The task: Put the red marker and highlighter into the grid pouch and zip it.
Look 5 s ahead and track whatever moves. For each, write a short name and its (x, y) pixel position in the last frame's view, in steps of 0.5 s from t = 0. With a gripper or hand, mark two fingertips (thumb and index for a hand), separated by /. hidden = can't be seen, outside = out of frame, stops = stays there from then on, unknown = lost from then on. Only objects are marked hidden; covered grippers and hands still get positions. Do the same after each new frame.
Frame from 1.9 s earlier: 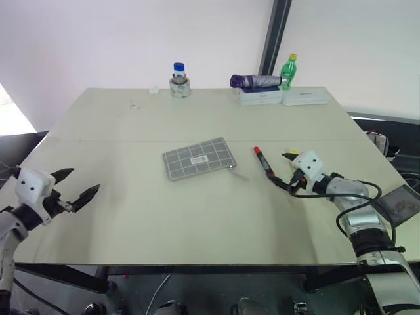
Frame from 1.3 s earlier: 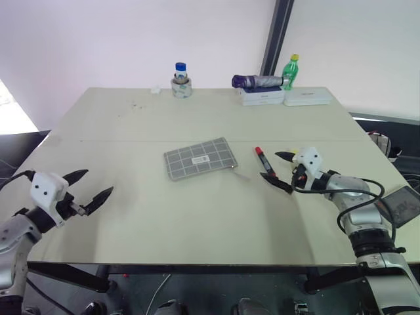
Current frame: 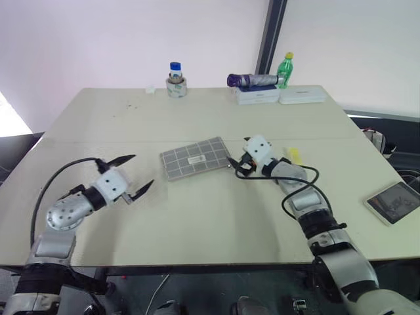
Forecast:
left gripper: (136, 155)/(154, 180) (150, 159)/(163, 183) (139, 159)/(152, 183) (145, 155)/(155, 178) (149, 154)/(157, 177) (150, 154)/(159, 179) (151, 155)/(160, 179) (156, 155)/(163, 181) (157, 156)/(164, 181) (157, 156)/(165, 180) (158, 159)/(164, 179)
right gripper: (243, 138)/(226, 157) (249, 144)/(231, 161) (263, 138)/(242, 148) (242, 142)/(226, 156) (239, 140)/(226, 157) (225, 150)/(217, 163) (219, 153)/(213, 165) (219, 153)/(214, 164) (218, 154)/(212, 165) (217, 155)/(212, 166) (221, 153)/(216, 164)
human hand: outside outside outside (416, 189)/(408, 188) (409, 176)/(405, 182) (399, 168)/(395, 175) stops

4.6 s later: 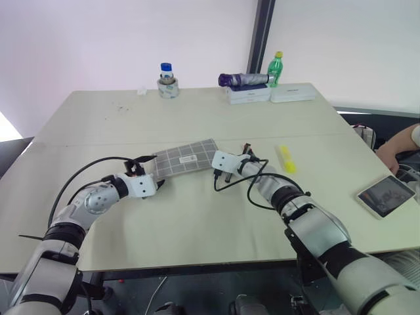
grey grid pouch: (188, 158) (190, 159) (193, 160) (198, 162) (192, 167) (192, 168) (194, 168) (191, 168) (194, 168) stops
left gripper: (157, 156)/(165, 180) (158, 161)/(164, 179) (158, 167)/(163, 177) (160, 175)/(163, 179) (160, 176)/(163, 180) (162, 175)/(165, 179) (165, 171)/(175, 189) (162, 164)/(173, 184) (167, 174)/(170, 178) (167, 171)/(170, 175) (171, 175)/(173, 179)
right gripper: (217, 155)/(213, 166) (222, 152)/(218, 164) (229, 149)/(224, 161) (234, 148)/(226, 165) (213, 160)/(209, 179) (197, 173)/(198, 180) (200, 171)/(201, 177) (198, 170)/(199, 175) (199, 170)/(199, 175) (223, 148)/(215, 167) (222, 152)/(215, 163)
human hand: (397, 168)/(393, 175) (397, 168)/(393, 175) (398, 168)/(394, 175) (400, 169)/(396, 177) (402, 171)/(398, 179) (405, 172)/(401, 179) (407, 174)/(403, 181) (406, 173)/(402, 180) (406, 172)/(402, 180) (404, 171)/(400, 178) (406, 174)/(402, 181)

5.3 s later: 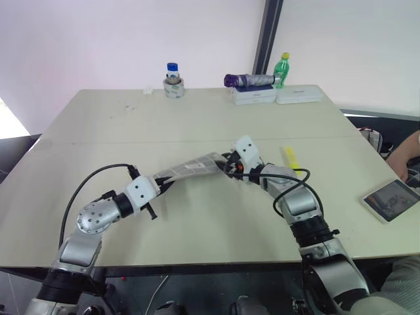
grey grid pouch: (195, 167) (198, 165) (199, 163) (198, 161) (198, 161) (199, 163) (204, 166) (216, 174) (216, 176) stops
left gripper: (173, 177)/(175, 180) (170, 171)/(173, 175) (168, 169)/(172, 173) (168, 169)/(171, 173) (168, 169)/(171, 173) (169, 170)/(172, 174) (179, 174)/(181, 178) (190, 178)/(193, 182) (193, 186)/(195, 191) (196, 191)/(198, 196) (200, 194)/(201, 199)
right gripper: (221, 155)/(215, 161) (231, 159)/(228, 161) (245, 151)/(233, 162) (245, 157)/(227, 170) (233, 164)/(216, 172) (229, 168)/(220, 171) (220, 177)/(217, 180) (201, 188)/(199, 192) (200, 191)/(199, 195) (201, 197)/(200, 201) (200, 203)/(200, 207)

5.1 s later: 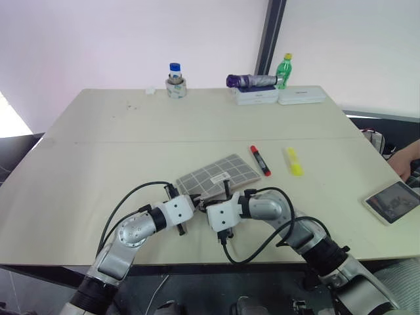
grey grid pouch: (219, 178) (205, 168) (199, 154) (197, 152) (197, 151) (198, 153) (199, 154) (204, 156) (209, 164) stops
red marker: (259, 160) (259, 160) (259, 160) (259, 160) (261, 161) (242, 160) (228, 158) (215, 165) (209, 173) hidden hidden
left gripper: (201, 195)/(201, 199) (183, 180)/(184, 185) (172, 169)/(176, 173) (169, 166)/(174, 171) (168, 166)/(173, 171) (169, 166)/(174, 171) (171, 168)/(175, 173) (178, 173)/(181, 177) (182, 175)/(185, 180) (184, 174)/(187, 178) (180, 172)/(183, 177)
right gripper: (200, 205)/(199, 209) (211, 181)/(208, 198) (239, 149)/(233, 158) (253, 146)/(246, 157) (260, 154)/(256, 164) (243, 156)/(241, 163) (231, 156)/(231, 161) (215, 160)/(215, 166) (202, 166)/(203, 174) (203, 154)/(205, 175) (248, 127)/(237, 147)

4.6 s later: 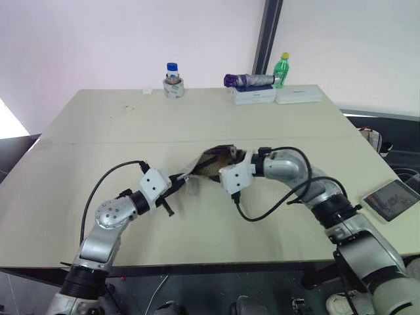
grey grid pouch: (210, 163) (211, 164) (208, 162) (208, 162) (209, 163) (208, 162) (208, 163) (204, 154) (214, 163) (219, 163) (223, 164)
yellow highlighter: hidden (295, 162) (293, 161) (284, 160) (241, 158) (232, 171) (223, 171) (211, 167) (214, 166) (217, 166) (221, 165)
left gripper: (184, 173)/(188, 178) (179, 172)/(182, 177) (179, 173)/(182, 178) (180, 173)/(183, 178) (179, 173)/(182, 177) (179, 173)/(182, 178) (181, 175)/(184, 179) (184, 175)/(186, 180) (187, 171)/(189, 175) (190, 171)/(192, 175) (193, 171)/(196, 175)
right gripper: (203, 152)/(206, 176) (259, 120)/(244, 140) (289, 144)/(278, 162) (281, 156)/(277, 164) (243, 152)/(241, 165) (236, 167)/(233, 179) (228, 169)/(224, 177) (213, 159)/(213, 171) (211, 159)/(213, 171) (213, 168)/(210, 182) (214, 177)/(207, 194)

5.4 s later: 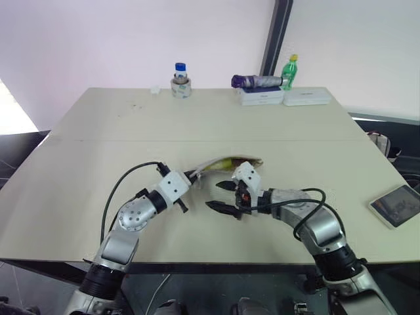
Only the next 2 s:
grey grid pouch: (227, 165) (226, 165) (220, 167) (205, 169) (198, 169)
left gripper: (196, 171)/(198, 175) (196, 171)/(199, 175) (193, 174)/(195, 178) (182, 180)/(183, 185) (174, 181)/(176, 186)
right gripper: (215, 184)/(205, 203) (208, 181)/(197, 196) (210, 184)/(207, 187) (231, 179)/(229, 182) (248, 171)/(246, 175)

